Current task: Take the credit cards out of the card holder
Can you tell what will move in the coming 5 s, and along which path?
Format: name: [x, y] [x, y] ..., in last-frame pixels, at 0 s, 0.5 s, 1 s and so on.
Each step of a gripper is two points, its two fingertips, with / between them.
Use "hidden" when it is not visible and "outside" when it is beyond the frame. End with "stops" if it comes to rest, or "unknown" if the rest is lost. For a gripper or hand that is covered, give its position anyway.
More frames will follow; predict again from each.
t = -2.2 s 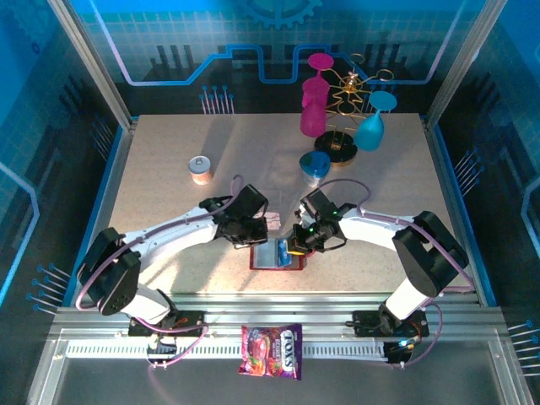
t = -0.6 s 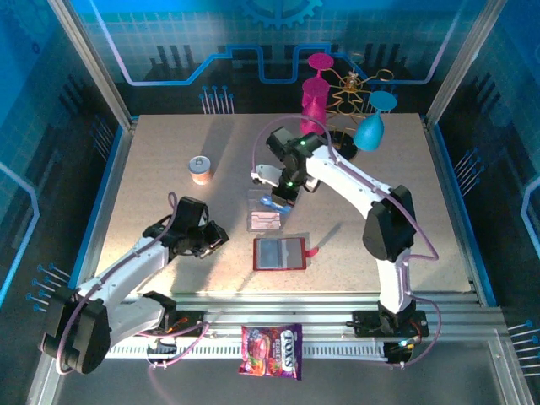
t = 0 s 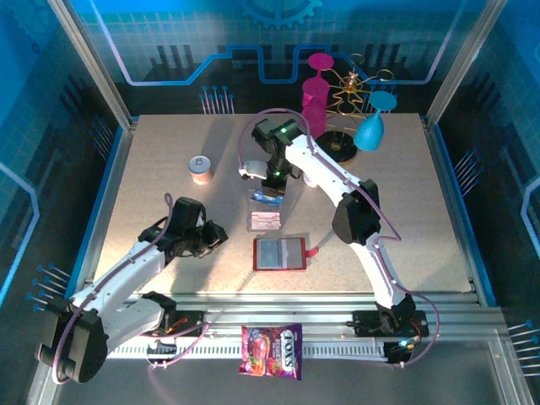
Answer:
robot's left gripper: [222, 241]/[226, 238] [222, 241]/[226, 238] [222, 241]/[226, 238] [222, 240]/[226, 238] [222, 241]/[226, 238] [223, 241]/[226, 238] [223, 241]/[226, 238] [223, 241]/[226, 238] [223, 241]/[226, 238] [228, 241]/[231, 238] [243, 249]/[246, 247]
robot's right gripper: [269, 197]/[269, 196] [270, 206]/[270, 206] [269, 215]/[269, 211] [268, 203]/[269, 198] [269, 199]/[269, 197] [270, 201]/[270, 200] [269, 203]/[269, 203] [269, 204]/[270, 201] [269, 204]/[270, 200] [271, 197]/[273, 192] [277, 214]/[281, 211]

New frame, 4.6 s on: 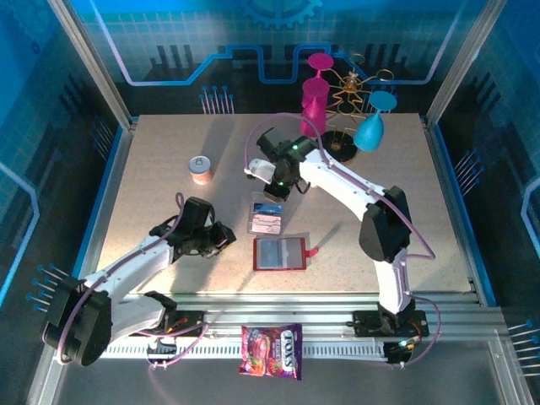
robot's left gripper: [231, 243]/[234, 240] [246, 249]/[249, 247] [254, 253]/[255, 252] [253, 257]/[254, 257] [254, 257]/[254, 257] [253, 257]/[254, 257] [253, 258]/[254, 257] [253, 255]/[254, 255] [259, 245]/[264, 241] [258, 250]/[267, 244] [261, 251]/[268, 245]
robot's right gripper: [273, 197]/[275, 192] [276, 219]/[280, 217] [272, 240]/[274, 240] [267, 249]/[270, 249] [267, 254]/[272, 254] [267, 256]/[276, 257] [270, 257]/[279, 258] stops

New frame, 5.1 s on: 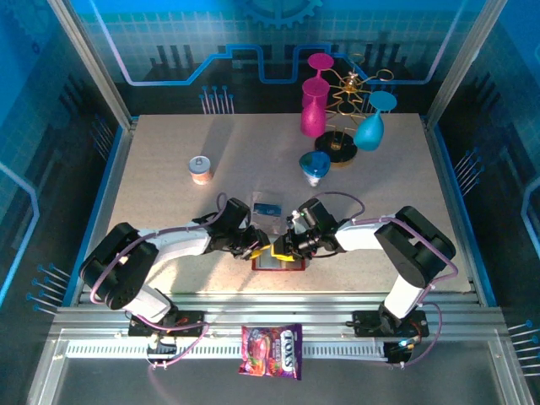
robot's left gripper: [262, 252]/[269, 246] [264, 249]/[271, 244] [278, 242]/[288, 236] [290, 251]/[301, 245] [289, 249]/[301, 242] [275, 243]/[286, 236] [265, 247]/[274, 241] [262, 252]/[265, 250] stops
robot's right gripper: [273, 254]/[278, 256] [276, 249]/[281, 252] [302, 236]/[310, 238] [311, 244]/[320, 245] [312, 248]/[318, 249] [311, 248]/[312, 248] [308, 242]/[315, 243] [284, 241]/[289, 242] [272, 250]/[278, 251] stops

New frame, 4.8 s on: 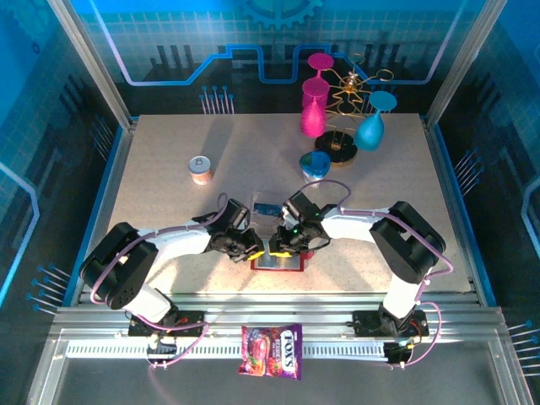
second blue credit card: [267, 254] [269, 254] [271, 254] [272, 254] [272, 254] [272, 254] [272, 254] [273, 254] [277, 253] [284, 253] [288, 253]
robot's right gripper: [271, 253]/[277, 254] [273, 253]/[280, 255] [274, 250]/[280, 252] [278, 254]/[284, 255] [278, 253]/[283, 255] [278, 255]/[283, 257] [277, 255]/[281, 257] [278, 254]/[281, 255] [282, 253]/[283, 253] [292, 254]/[294, 254] [295, 253]/[296, 254]

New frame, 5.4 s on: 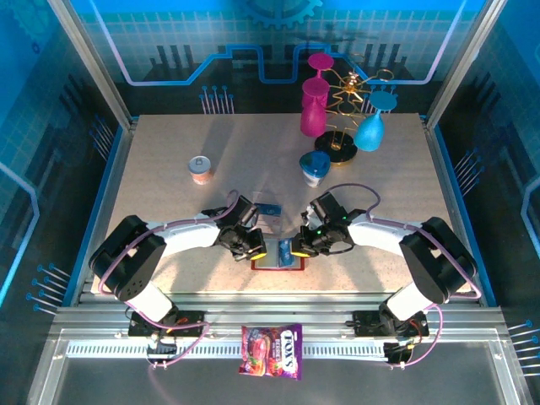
second blue credit card: [287, 252] [287, 252] [289, 242] [284, 227] [277, 211] [273, 207] [271, 204] [269, 207] stops
robot's left gripper: [262, 255]/[264, 254] [262, 255]/[264, 254] [259, 248]/[261, 247] [240, 242]/[243, 240] [235, 244]/[239, 242] [232, 248]/[236, 246] [231, 248]/[234, 245] [230, 247]/[233, 244] [230, 247]/[233, 244] [238, 249]/[241, 247] [252, 251]/[254, 249]
robot's right gripper: [292, 252]/[294, 252] [291, 252]/[293, 252] [293, 243]/[294, 243] [291, 225]/[292, 225] [281, 210]/[281, 210] [277, 204]/[277, 204] [272, 201]/[272, 200] [271, 207]/[271, 207] [272, 205]/[273, 200] [274, 197]/[277, 193] [280, 210]/[283, 208]

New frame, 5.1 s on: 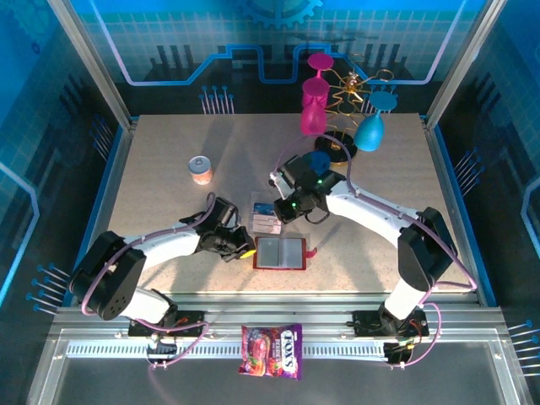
robot's left gripper: [253, 252]/[255, 251] [255, 255]/[256, 255] [255, 256]/[256, 256] [255, 257]/[255, 257] [254, 257]/[255, 257] [254, 258]/[254, 258] [254, 257]/[254, 257] [254, 252]/[256, 250] [258, 254]/[264, 249] [262, 254]/[268, 250] [266, 252]/[271, 249]
robot's right gripper: [279, 214]/[282, 213] [276, 241]/[278, 241] [266, 252]/[270, 252] [260, 256]/[268, 256] [264, 257]/[273, 257] [270, 257]/[279, 257] [273, 256]/[281, 257] stops

